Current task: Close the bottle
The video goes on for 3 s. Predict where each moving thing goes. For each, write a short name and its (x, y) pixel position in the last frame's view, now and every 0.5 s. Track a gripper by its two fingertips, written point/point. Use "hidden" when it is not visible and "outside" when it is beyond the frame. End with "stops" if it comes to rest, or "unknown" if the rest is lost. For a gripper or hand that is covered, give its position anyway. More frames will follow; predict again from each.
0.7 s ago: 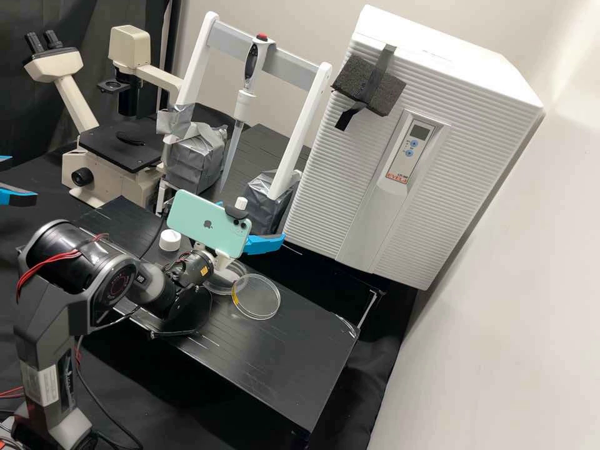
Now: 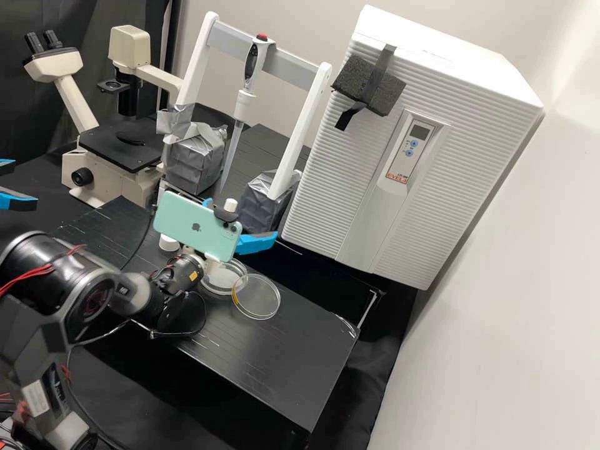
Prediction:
robot's right gripper: (277, 238)/(204, 199) (211, 225)/(123, 201) (205, 244)/(119, 222) (182, 227)/(164, 222) (185, 230)/(167, 225) (193, 231)/(174, 225) (192, 230)/(173, 225)

